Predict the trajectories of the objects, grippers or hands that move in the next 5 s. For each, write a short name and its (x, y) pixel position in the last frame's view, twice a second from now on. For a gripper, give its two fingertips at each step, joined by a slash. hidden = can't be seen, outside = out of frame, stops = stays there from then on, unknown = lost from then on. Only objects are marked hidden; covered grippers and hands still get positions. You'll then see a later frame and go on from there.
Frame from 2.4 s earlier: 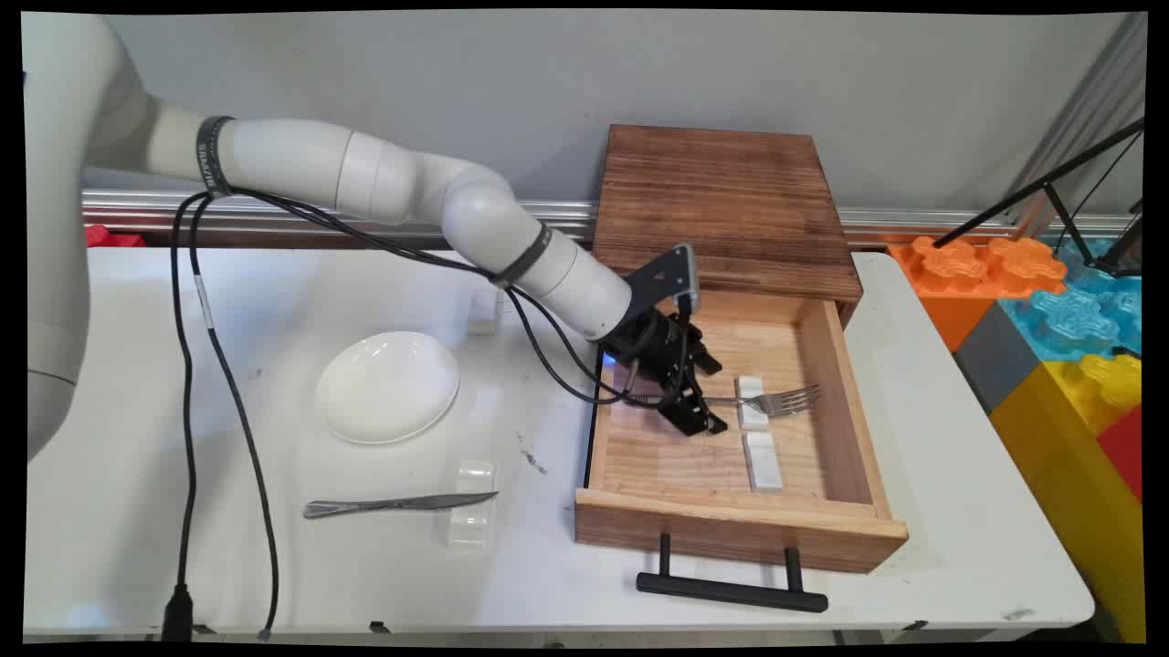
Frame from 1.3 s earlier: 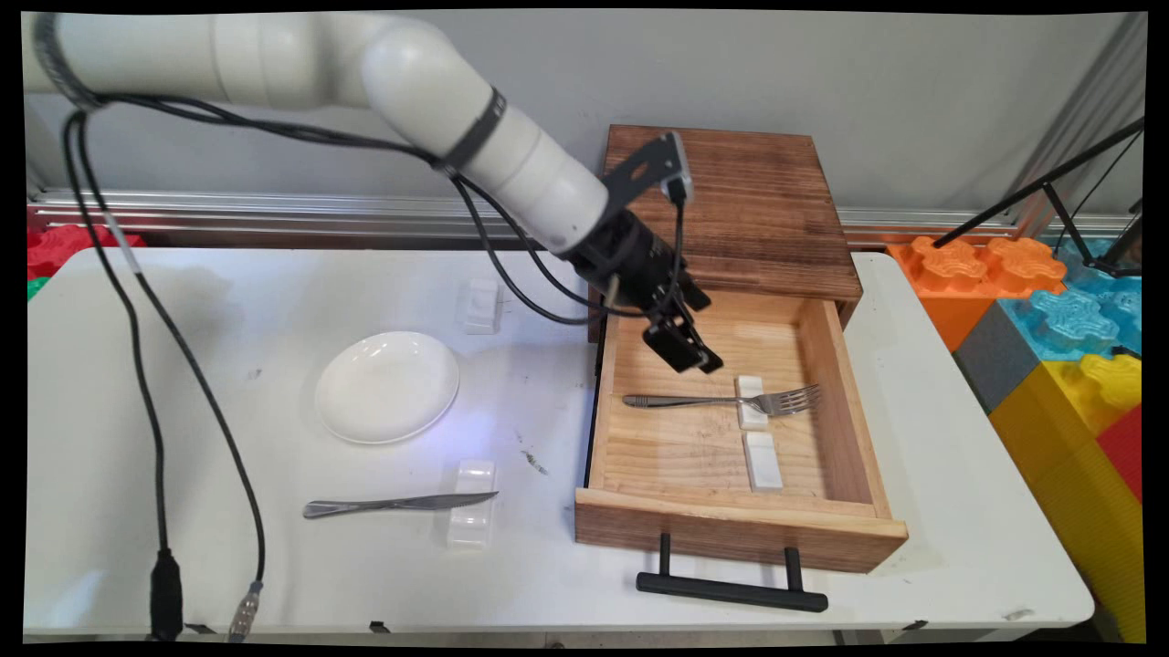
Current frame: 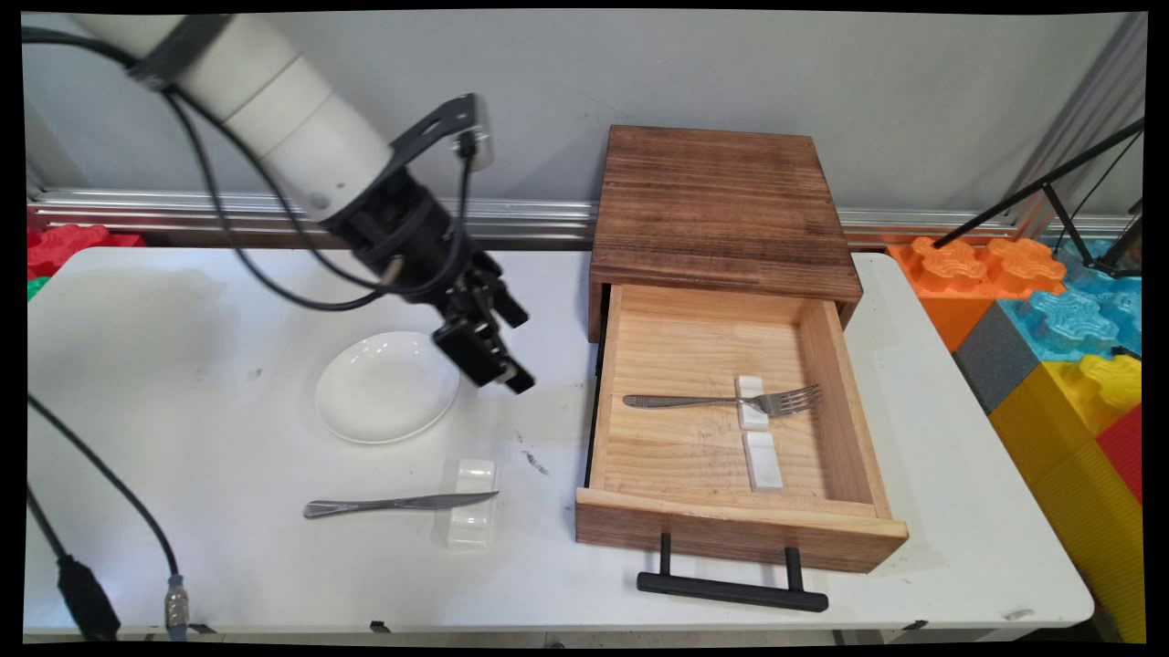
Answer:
silver table knife: (400, 504) (400, 504) (400, 504) (400, 504) (400, 504) (400, 504) (400, 504) (400, 503) (398, 498) (397, 493) (395, 470)
black robot gripper: (526, 385)/(522, 319) (451, 420)/(455, 350) (386, 458)/(400, 384) (365, 490)/(382, 415) (369, 511)/(387, 438) (377, 521)/(394, 448) (385, 527)/(401, 454) (393, 532)/(407, 461) (395, 518)/(405, 474) (398, 505)/(402, 488) (398, 481)/(402, 466)

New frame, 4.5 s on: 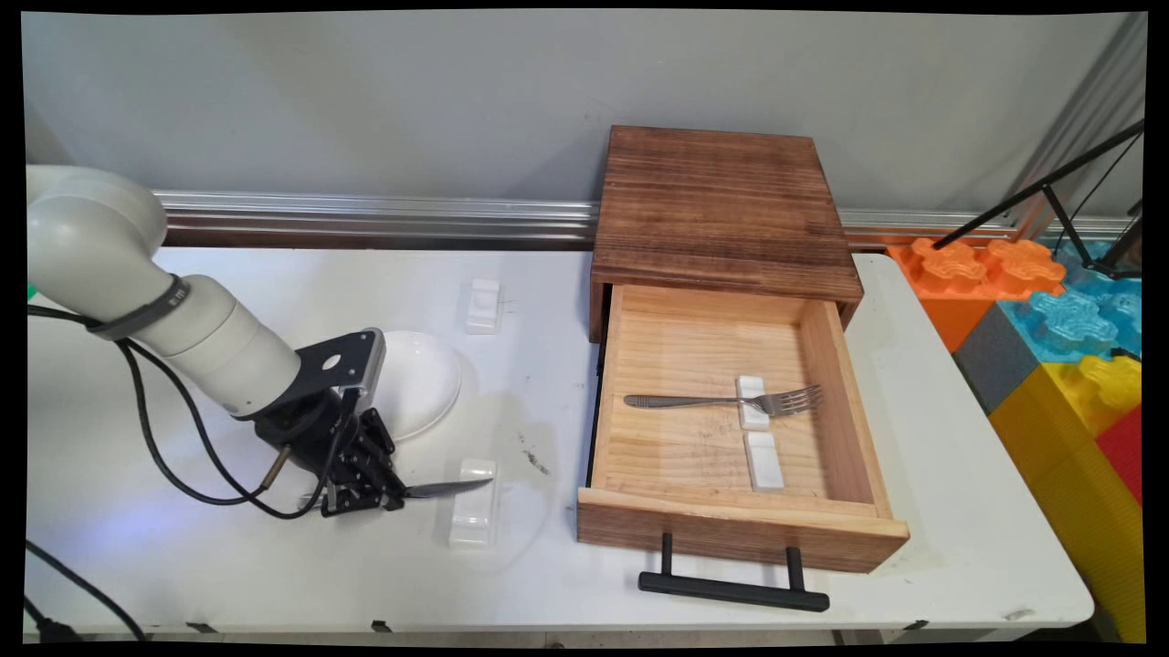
silver table knife: (396, 493) (395, 468) (425, 433) (469, 402) (540, 395) (611, 388) (679, 388) (722, 400) (737, 416) (733, 429) (729, 442)
black robot gripper: (398, 504)/(402, 489) (398, 479)/(402, 465) (427, 445)/(430, 431) (471, 415)/(472, 400) (542, 408)/(542, 394) (613, 402)/(612, 387) (680, 402)/(677, 386) (722, 413)/(718, 398) (739, 430)/(735, 414) (735, 442)/(732, 427) (731, 455)/(729, 440)

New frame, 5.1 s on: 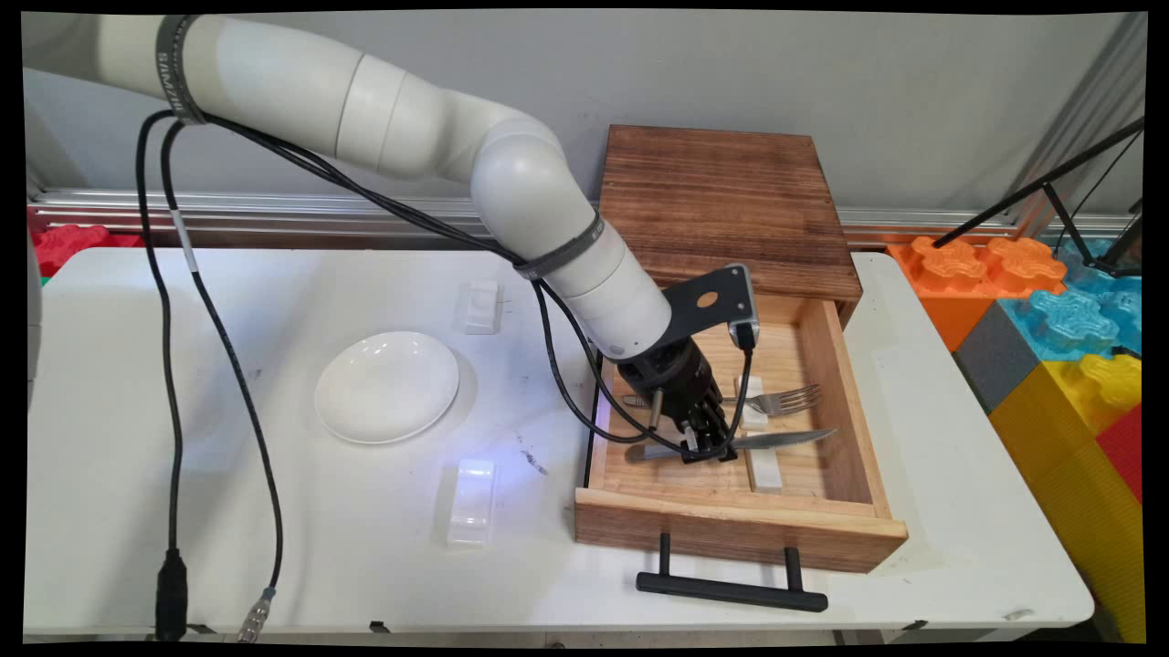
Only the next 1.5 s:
black robot gripper: (731, 456)/(729, 442) (731, 463)/(729, 449) (731, 470)/(729, 457) (735, 480)/(731, 446)

